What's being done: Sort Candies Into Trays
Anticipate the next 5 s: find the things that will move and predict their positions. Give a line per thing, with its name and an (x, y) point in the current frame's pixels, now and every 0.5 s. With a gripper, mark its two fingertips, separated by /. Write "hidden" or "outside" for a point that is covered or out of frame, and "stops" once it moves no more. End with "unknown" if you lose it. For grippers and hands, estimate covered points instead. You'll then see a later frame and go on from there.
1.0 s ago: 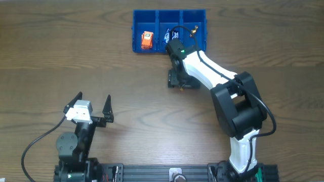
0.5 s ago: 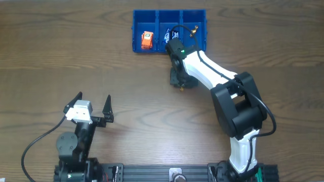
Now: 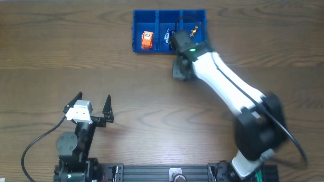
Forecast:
right gripper: (182, 77)/(186, 77) (195, 36)/(199, 37) (190, 38)/(199, 38) (183, 46)/(196, 46) (174, 63)/(191, 64) (170, 72)/(190, 73) (172, 74)/(189, 74) (176, 73)/(187, 74) (180, 73)/(185, 73) (187, 59)/(192, 59) (196, 41)/(200, 42)

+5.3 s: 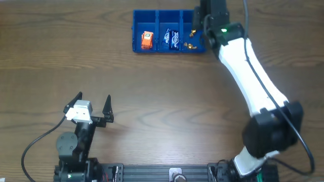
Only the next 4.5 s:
right gripper: (201, 31)/(205, 31) (193, 36)/(202, 37) (203, 28)/(219, 29) (234, 38)/(259, 41) (240, 75)/(273, 78) (231, 86)/(263, 88) (227, 89)/(257, 90) stops

